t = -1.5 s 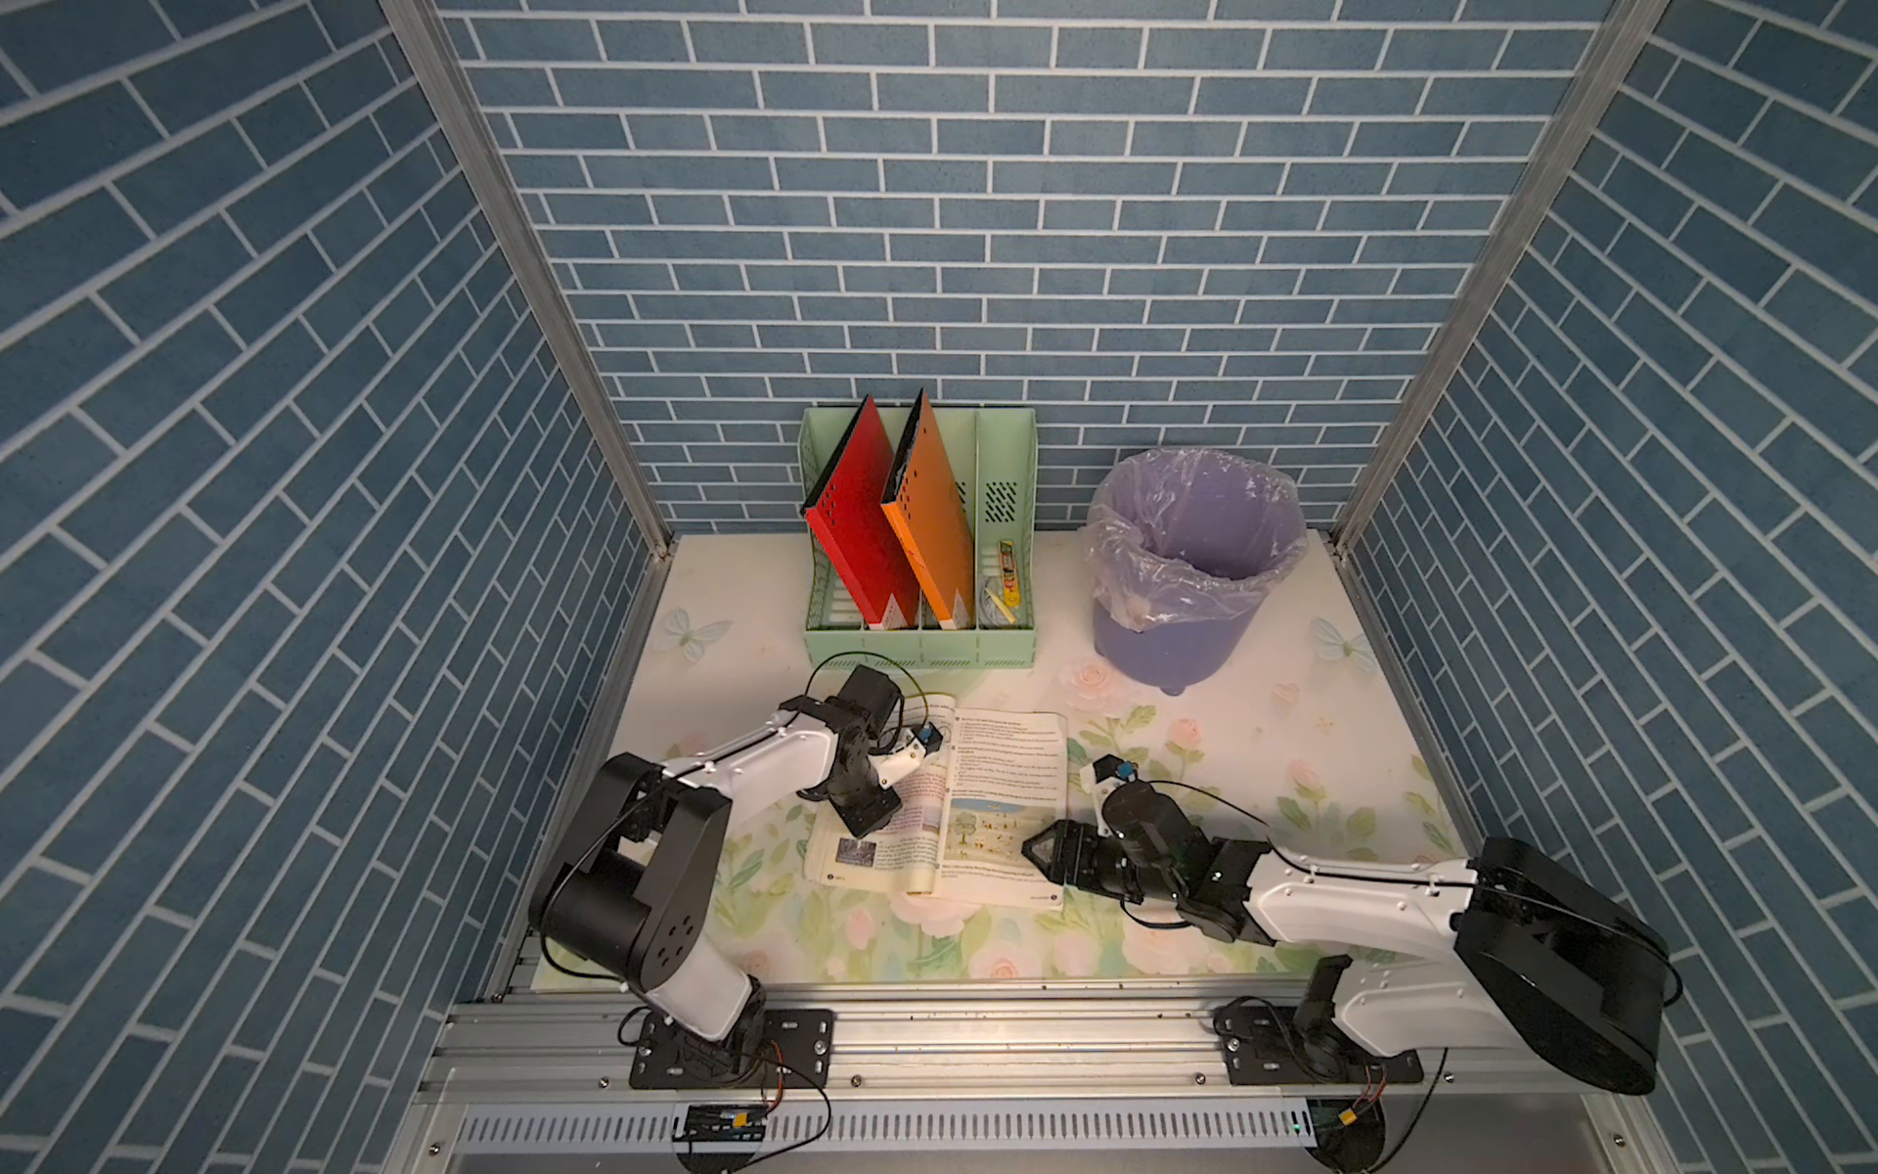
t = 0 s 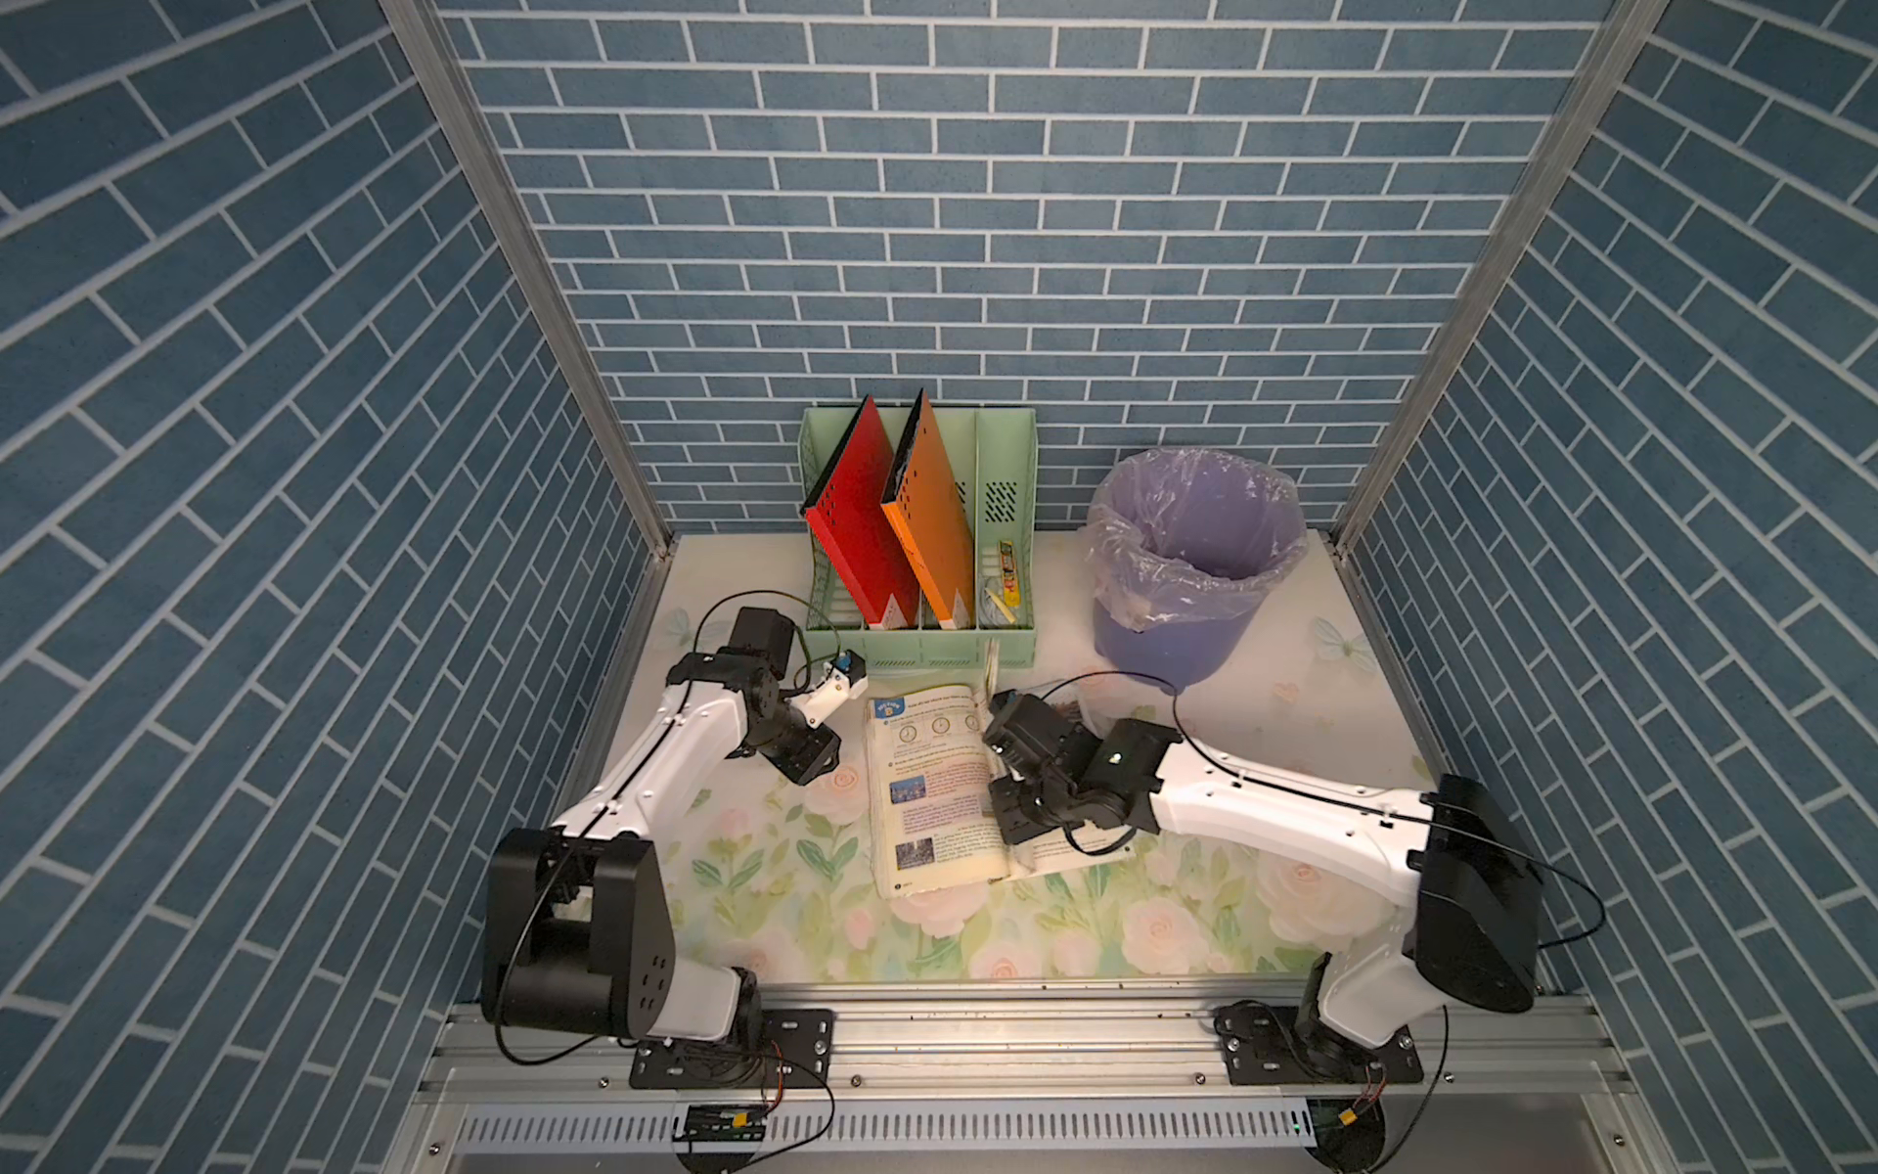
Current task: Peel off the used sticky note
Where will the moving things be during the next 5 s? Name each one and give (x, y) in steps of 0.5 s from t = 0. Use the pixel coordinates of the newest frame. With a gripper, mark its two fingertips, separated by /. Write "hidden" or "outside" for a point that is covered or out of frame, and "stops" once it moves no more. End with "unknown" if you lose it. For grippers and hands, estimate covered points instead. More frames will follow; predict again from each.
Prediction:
robot's left gripper: (814, 749)/(834, 766) (810, 738)/(831, 753) (882, 752)/(900, 768) (941, 704)/(960, 725) (988, 743)/(1003, 765) (901, 769)/(917, 790) (878, 794)/(894, 816) (880, 792)/(896, 813) (879, 792)/(895, 813) (877, 788)/(893, 809) (827, 731)/(848, 749)
robot's right gripper: (1006, 809)/(1008, 808) (899, 878)/(928, 860) (879, 867)/(923, 843) (1046, 768)/(1085, 765) (1119, 813)/(1158, 823) (1098, 807)/(1132, 816) (1096, 789)/(1129, 798) (1084, 791)/(1112, 799) (1084, 792)/(1099, 796) (1091, 784)/(1096, 785) (1016, 776)/(1017, 776)

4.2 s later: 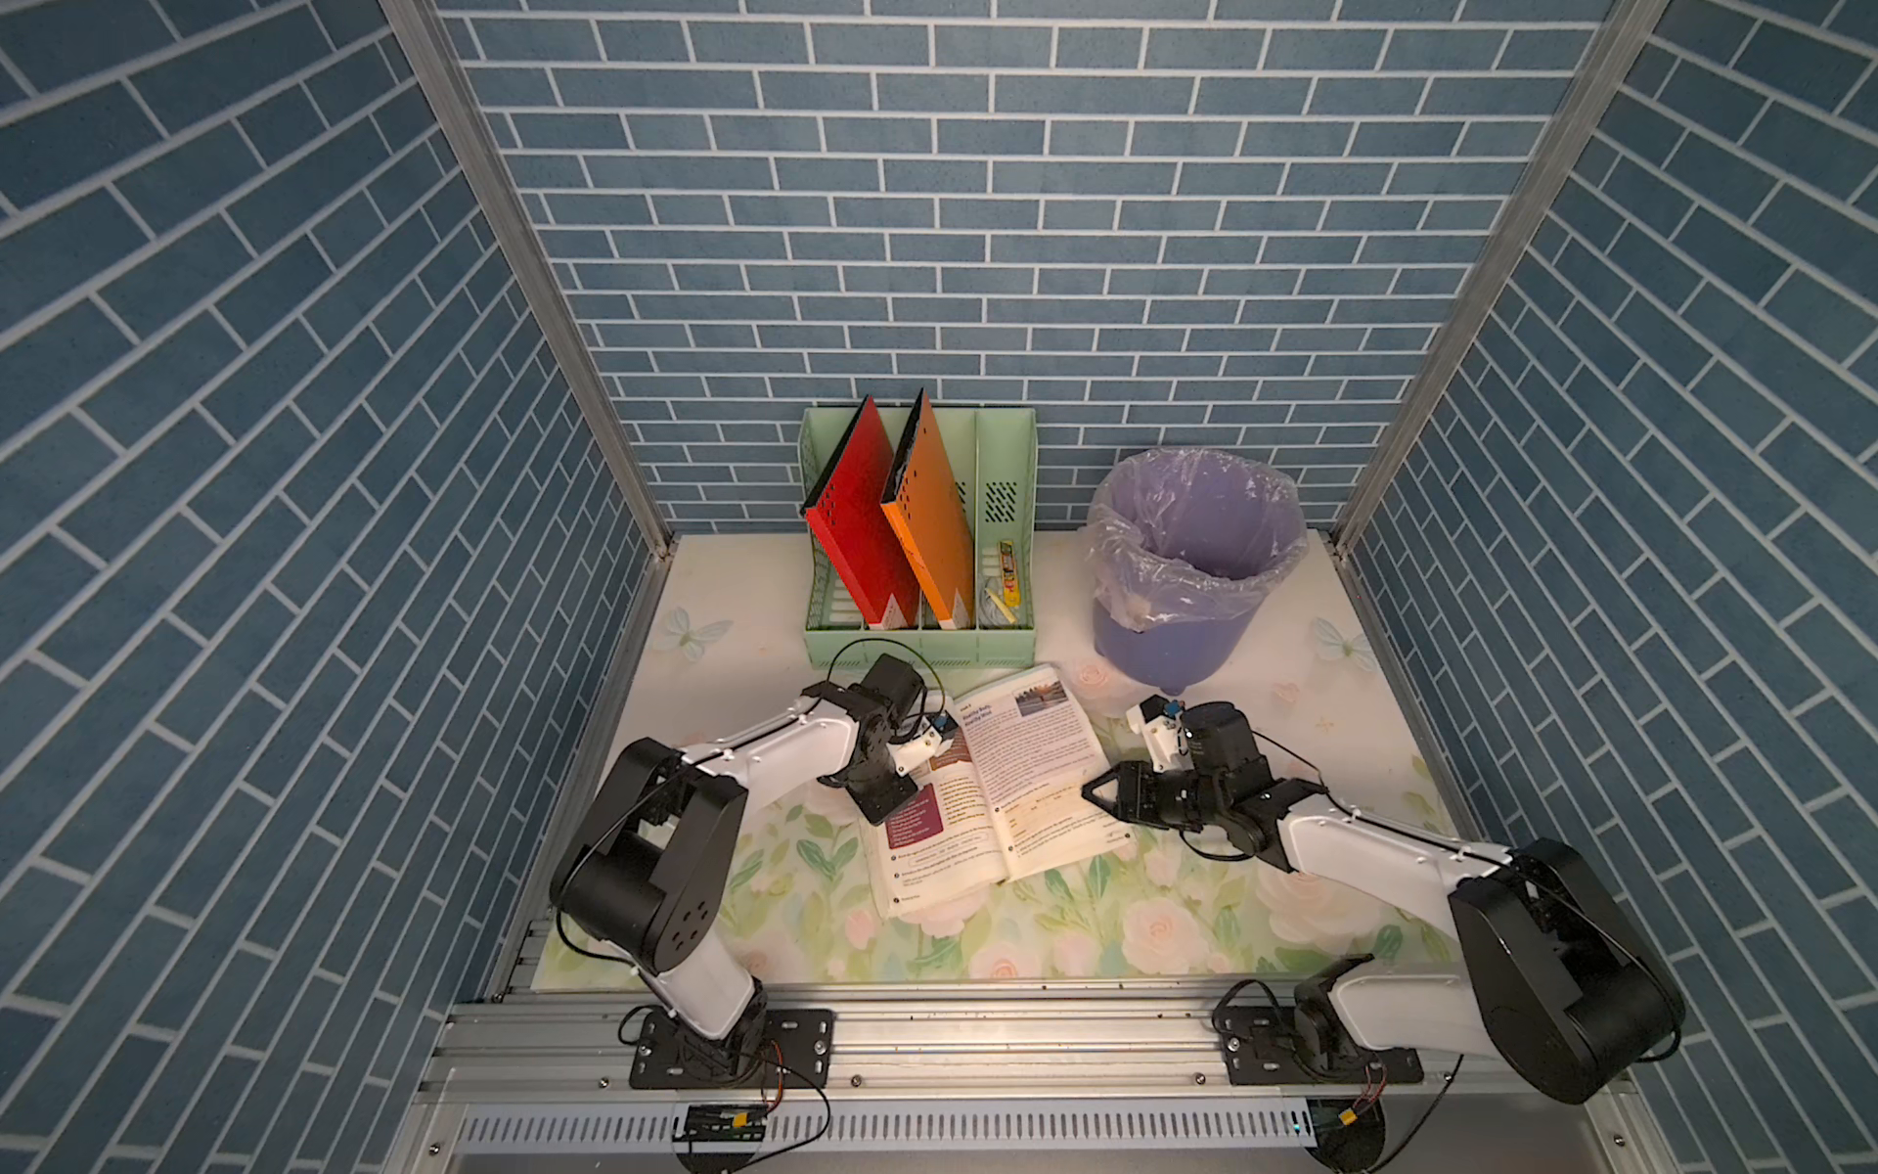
yellow textbook: (989, 790) (986, 787) (977, 792) (975, 802) (974, 804) (974, 804) (971, 806) (955, 811) (938, 804) stops
light blue sticky note: hidden hidden hidden hidden (1109, 807) (1109, 807) (1110, 812) (1094, 835) (1070, 852) stops
robot's left gripper: (878, 790)/(894, 811) (867, 769)/(885, 789) (797, 721)/(820, 737) (828, 717)/(851, 734) (873, 743)/(893, 761) (988, 745)/(1003, 769) (1028, 797)/(1040, 822) (970, 845)/(976, 872) (989, 810)/(997, 835) (1025, 797)/(1035, 819) (1027, 798)/(1037, 819)
robot's right gripper: (1083, 792)/(1103, 797) (1072, 786)/(1074, 786) (962, 792)/(964, 792) (868, 874)/(890, 860) (917, 805)/(952, 783) (1109, 767)/(1148, 774) (1137, 816)/(1173, 828) (1116, 815)/(1147, 825) (1084, 830)/(1110, 836) (1066, 836)/(1085, 839) (1073, 842)/(1074, 842)

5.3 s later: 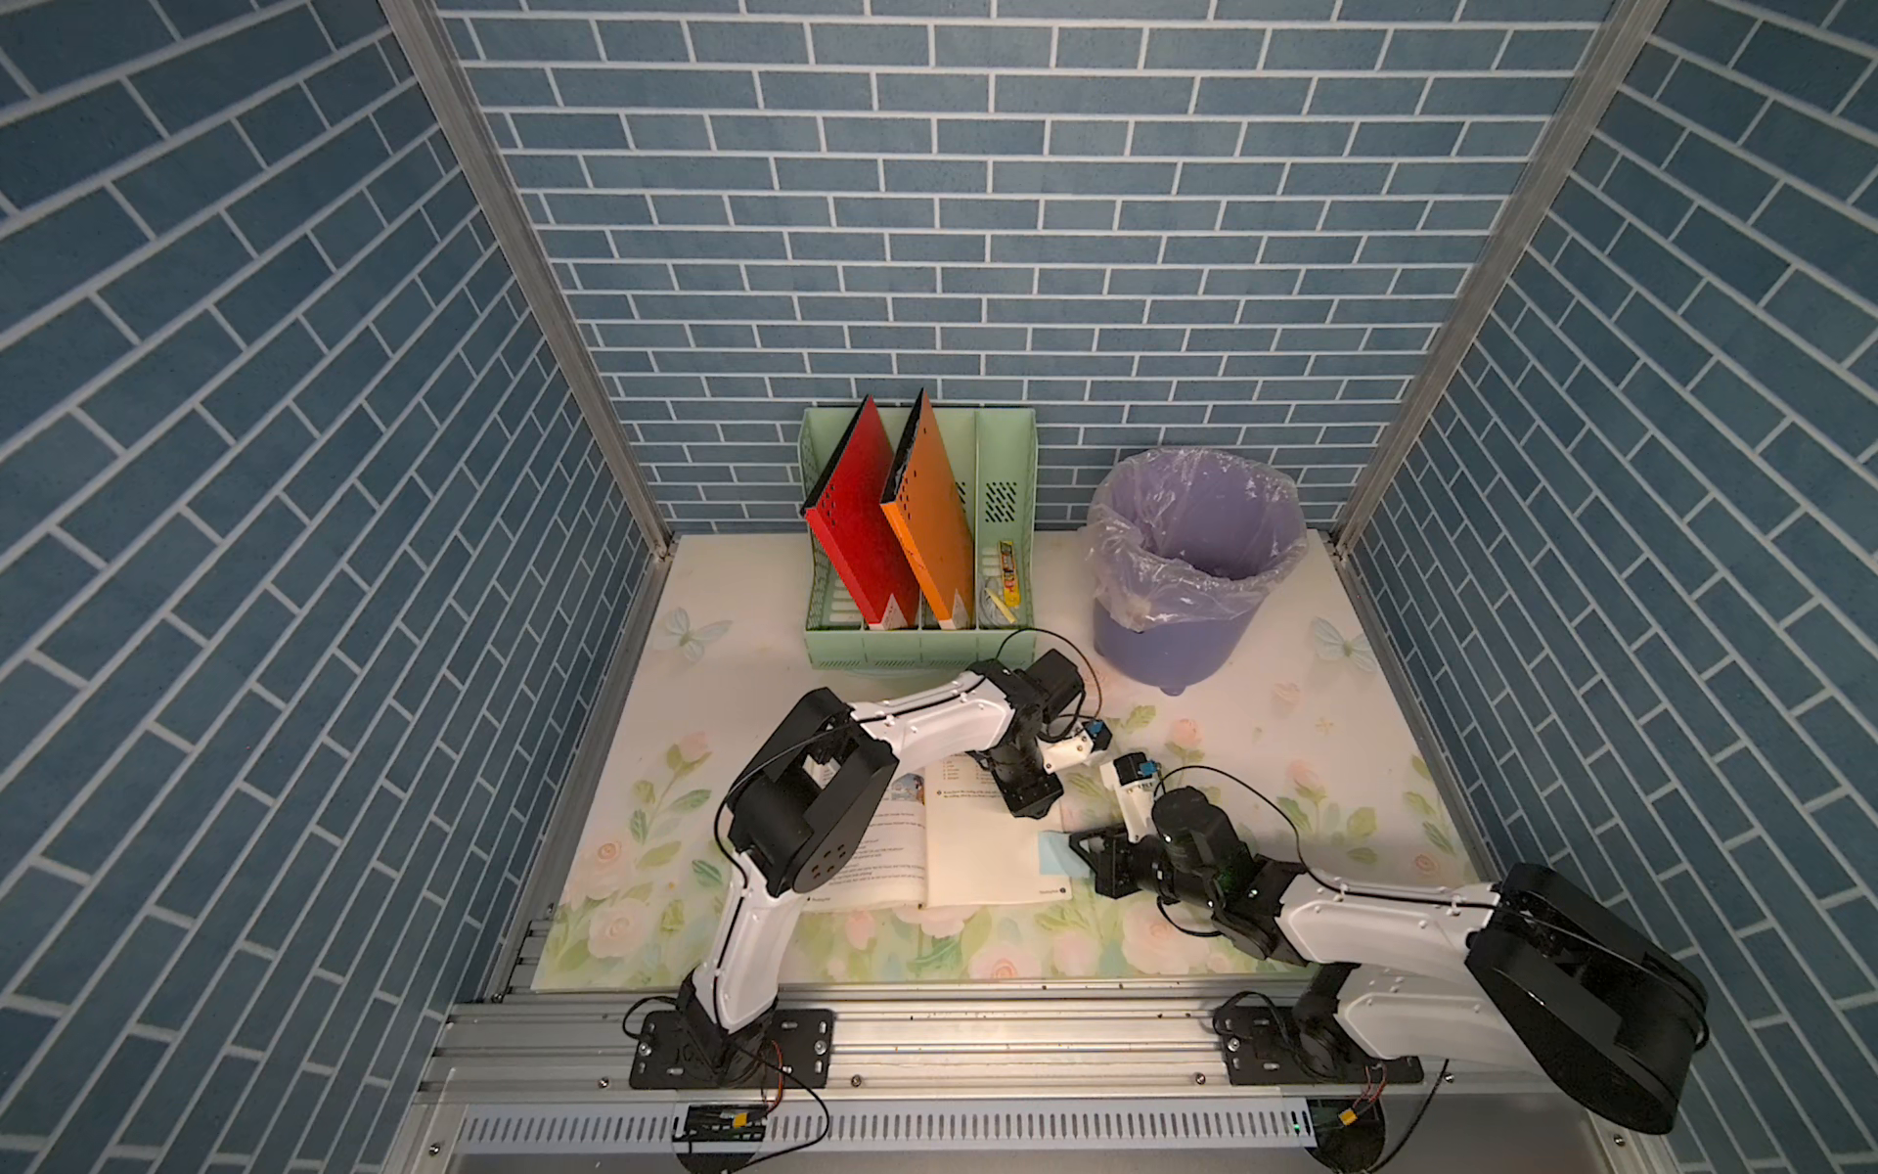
light blue sticky note: (1068, 854) (1062, 851) (1045, 836) (1134, 647) (1206, 496) hidden hidden hidden hidden hidden hidden
robot's left gripper: (1030, 797)/(1040, 816) (1029, 796)/(1039, 815) (1029, 796)/(1039, 814) (998, 751)/(1016, 778) (895, 664)/(942, 711) (860, 686)/(913, 727) (833, 684)/(889, 718) (798, 741)/(846, 771) (804, 780)/(840, 805) (780, 797)/(809, 817) (803, 808)/(821, 821)
robot's right gripper: (1070, 843)/(1071, 843) (1064, 843)/(1066, 842) (1057, 824)/(1059, 822) (1181, 546)/(1184, 545) (1221, 485)/(1223, 485) (1179, 479)/(1260, 482) (1127, 524)/(1215, 513) (1077, 763)/(1147, 755) (1044, 816)/(1099, 825) (1014, 797)/(1061, 808) (979, 789)/(1007, 807)

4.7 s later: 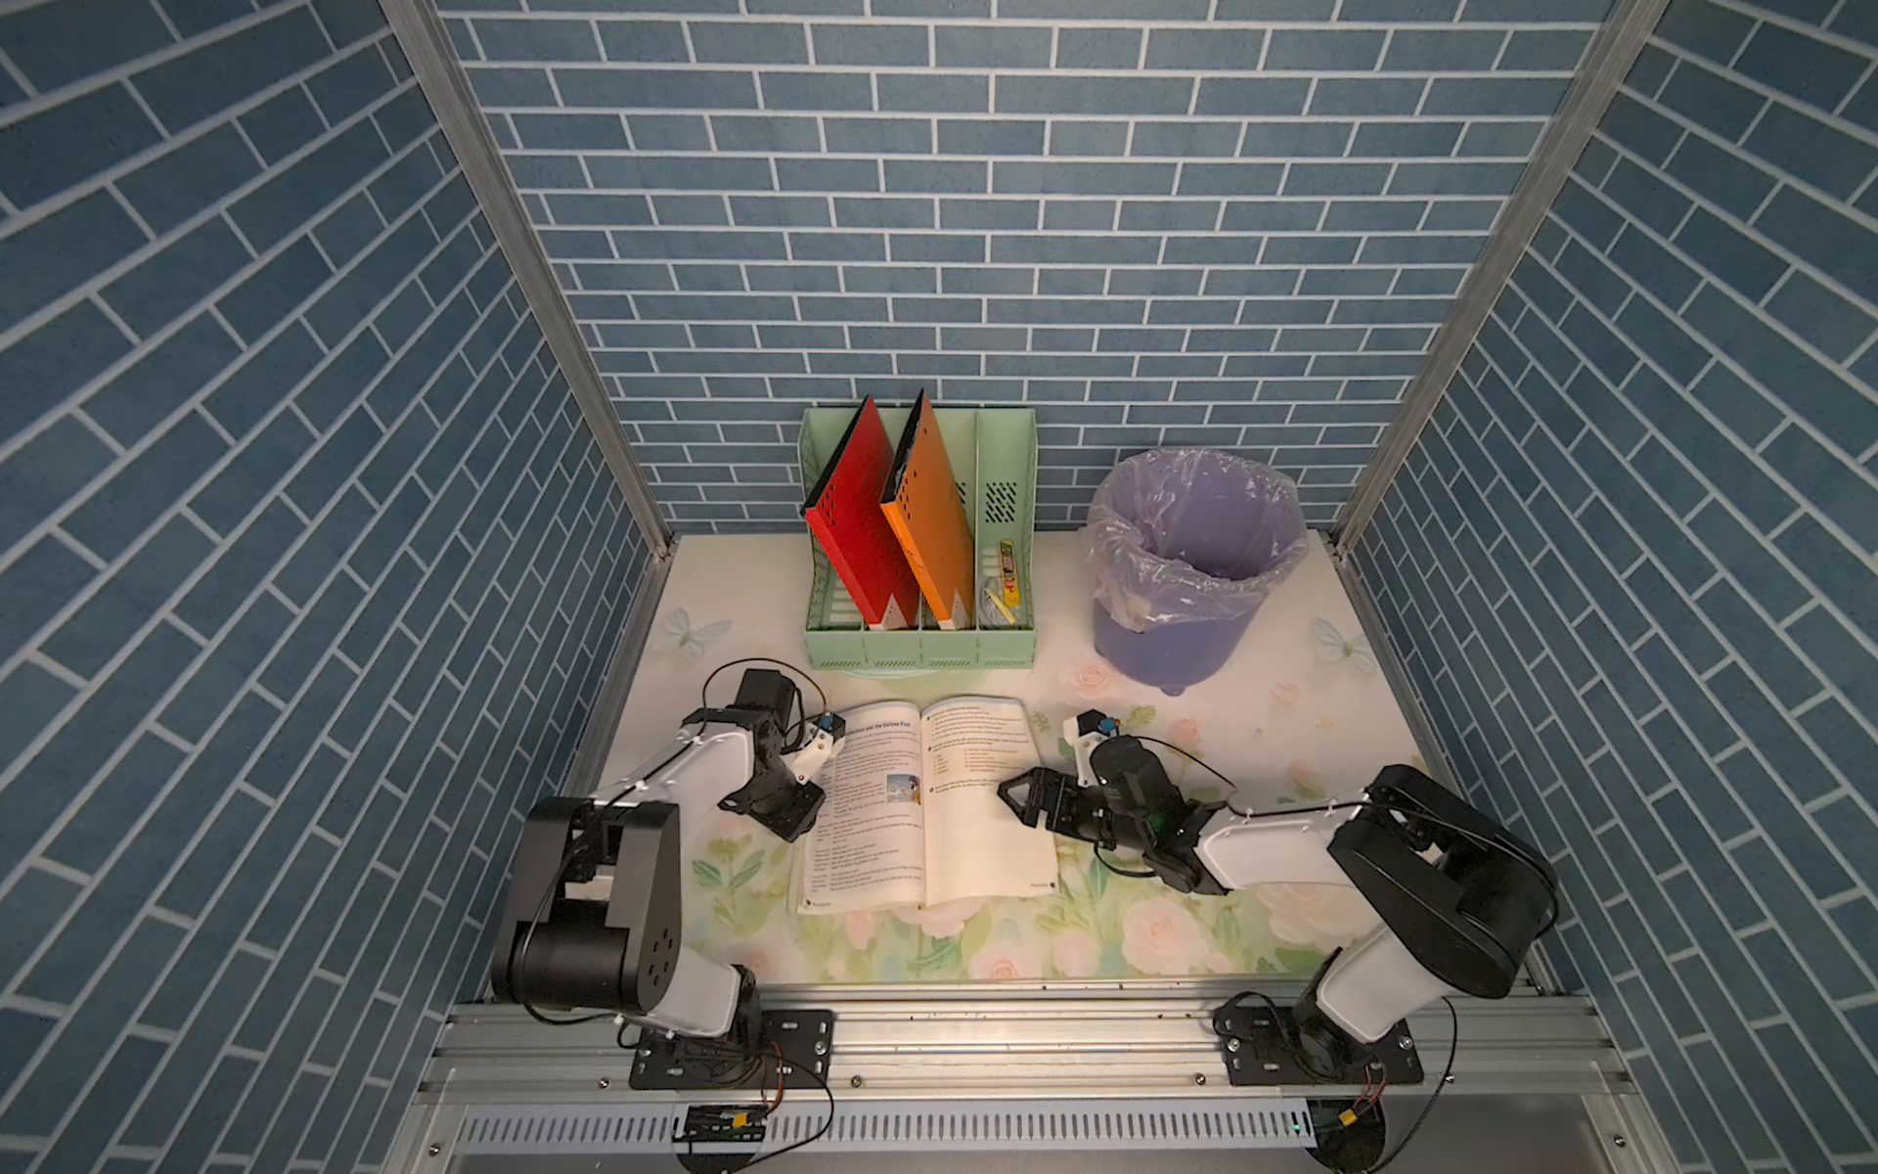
yellow textbook: (930, 801) (931, 790) (976, 778) (1042, 770) (1045, 774) (1048, 778) (1048, 778) (1049, 756) (1093, 712) (1042, 751) (1021, 766)
robot's left gripper: (787, 812)/(810, 827) (809, 801)/(827, 814) (842, 797)/(861, 812) (826, 752)/(849, 768) (848, 746)/(869, 763) (963, 763)/(975, 778) (978, 760)/(988, 774) (973, 754)/(984, 770) (836, 686)/(877, 718) (777, 703)/(828, 730) (773, 701)/(833, 724)
robot's right gripper: (999, 791)/(1042, 804) (975, 777)/(990, 790) (1038, 750)/(1040, 750) (1019, 785)/(1056, 774) (1065, 751)/(1119, 754) (1092, 774)/(1135, 789) (1076, 765)/(1102, 786) (1072, 759)/(1074, 760) (1081, 715)/(1088, 714) (957, 787)/(987, 772) (939, 731)/(1013, 713)

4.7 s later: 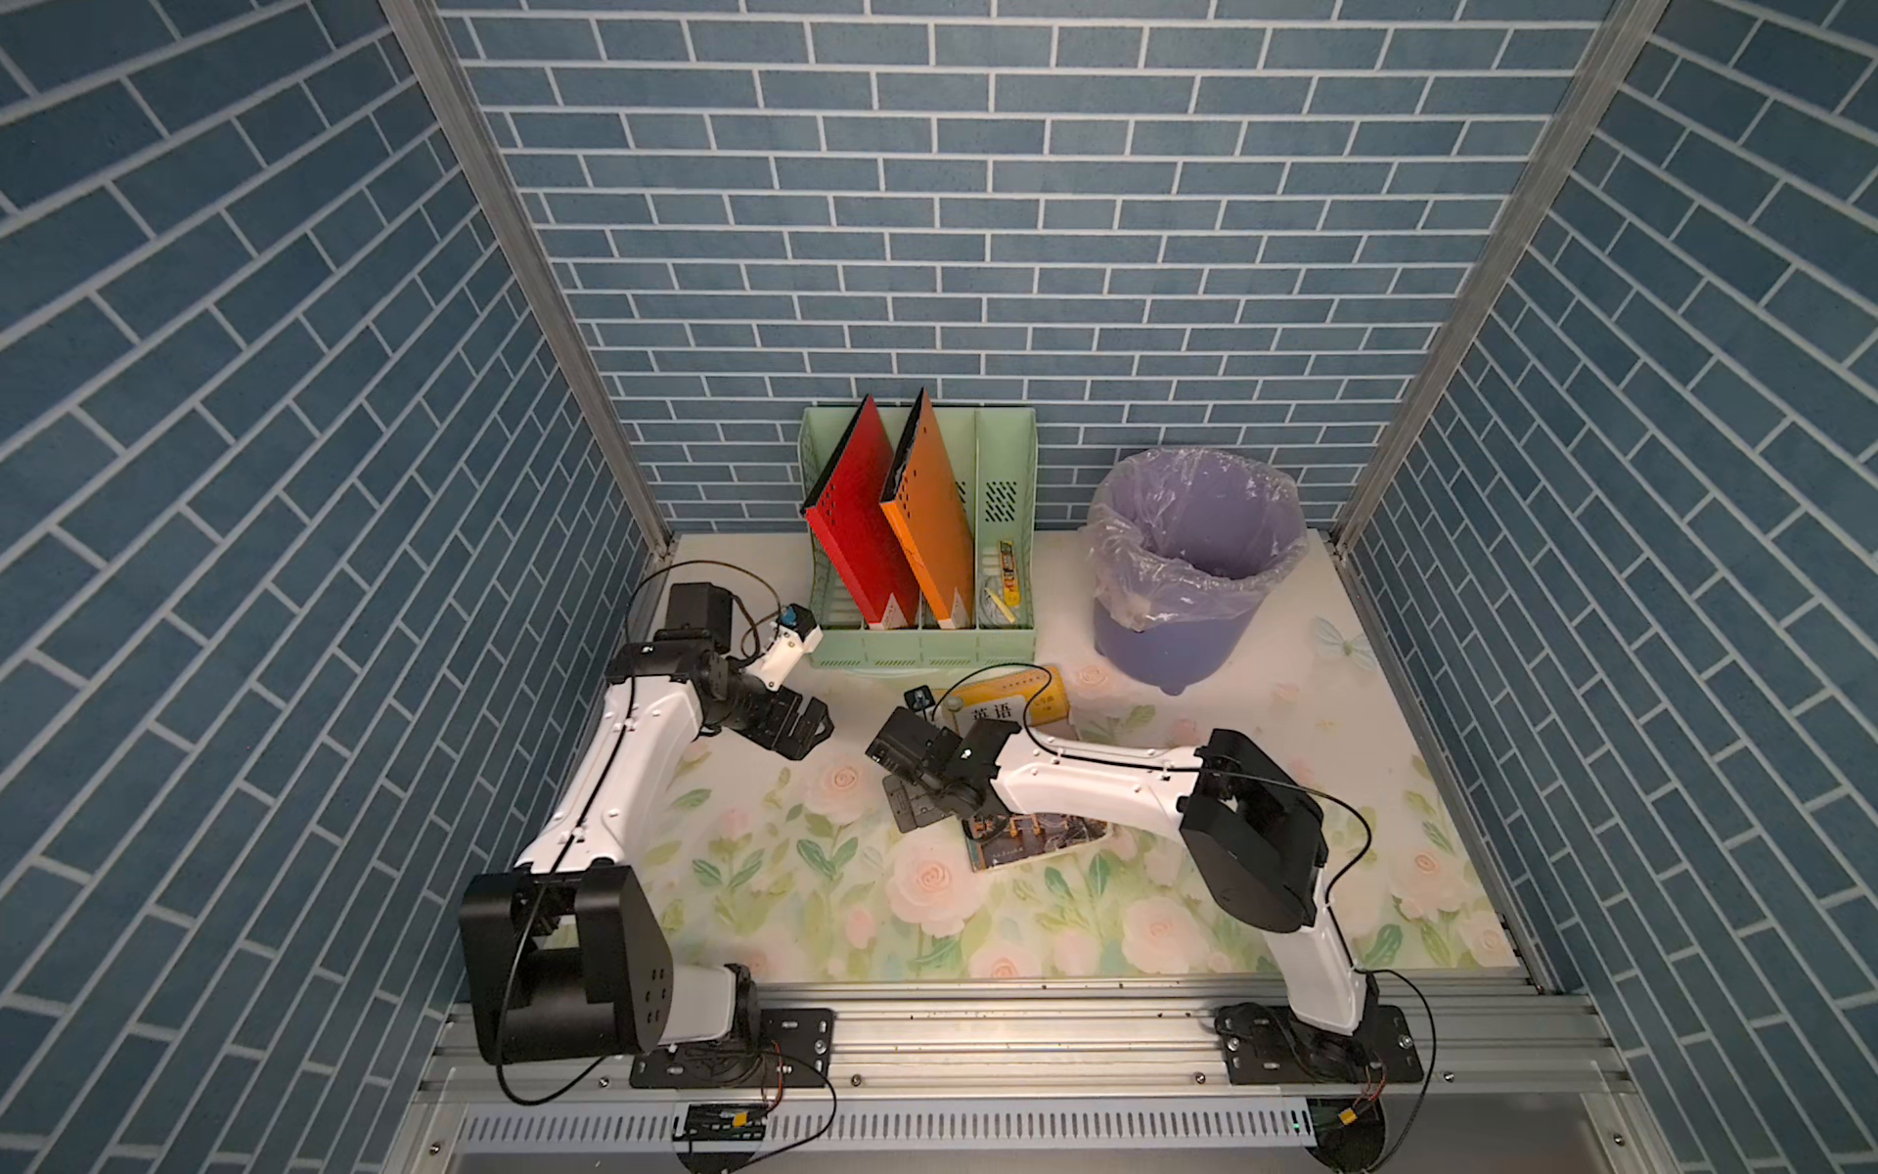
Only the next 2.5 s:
robot's left gripper: (772, 702)/(829, 731) (770, 695)/(833, 712) (765, 693)/(830, 696) (740, 718)/(811, 721) (722, 679)/(795, 674) (722, 684)/(795, 679)
robot's right gripper: (907, 794)/(975, 767) (1065, 693)/(1139, 691) (1290, 712)/(1368, 748) (1299, 726)/(1378, 756) (1254, 685)/(1332, 696) (1251, 682)/(1327, 689)

